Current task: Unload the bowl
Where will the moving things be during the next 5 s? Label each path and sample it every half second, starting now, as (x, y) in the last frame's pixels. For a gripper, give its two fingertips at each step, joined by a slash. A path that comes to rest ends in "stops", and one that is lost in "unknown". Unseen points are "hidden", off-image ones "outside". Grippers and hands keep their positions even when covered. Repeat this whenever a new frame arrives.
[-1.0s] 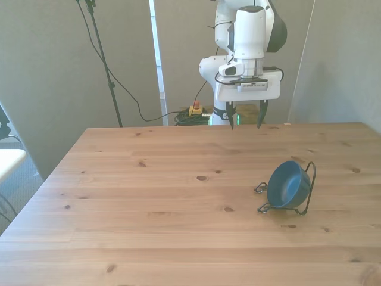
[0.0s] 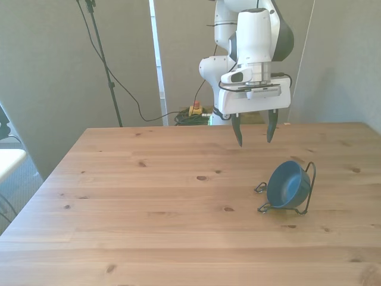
blue bowl: (288, 185) (288, 185) (288, 185) (288, 185) (288, 185) (288, 185) (289, 185) (283, 169) (278, 153) (262, 131) (245, 134)
gripper: (241, 143)/(267, 140) (263, 157)/(288, 150) (273, 174)/(295, 165) (274, 181)/(295, 170) (276, 182)/(296, 171) (282, 179)/(291, 174) (290, 176)/(292, 175) (293, 170)/(293, 170) (289, 145)/(289, 145) (274, 121)/(274, 121) (257, 132)/(257, 132)

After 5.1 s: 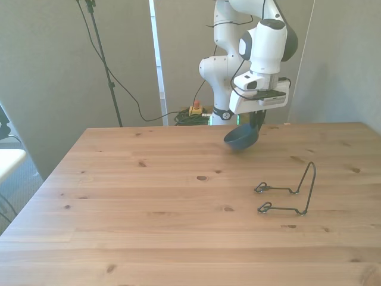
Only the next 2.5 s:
blue bowl: (241, 136) (235, 142) (229, 147) (226, 151) stops
gripper: (254, 133)/(254, 133) (241, 140)/(241, 140) (239, 144)/(239, 144) (237, 146)/(242, 146) (234, 143)/(247, 144) (236, 132)/(260, 133)

